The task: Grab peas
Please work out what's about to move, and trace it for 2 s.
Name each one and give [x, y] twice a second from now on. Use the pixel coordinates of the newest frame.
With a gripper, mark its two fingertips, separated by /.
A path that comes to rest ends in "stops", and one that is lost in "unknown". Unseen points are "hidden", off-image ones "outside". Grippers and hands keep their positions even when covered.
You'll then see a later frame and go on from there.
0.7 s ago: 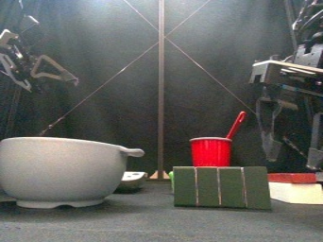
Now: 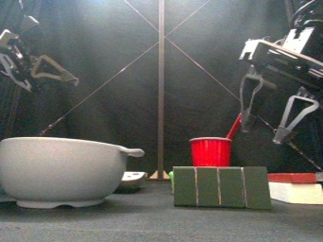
right gripper: [245, 131]/[277, 142] [220, 124]/[244, 138] [208, 141]/[226, 151] [196, 157]/[209, 164] [184, 173]/[191, 176]

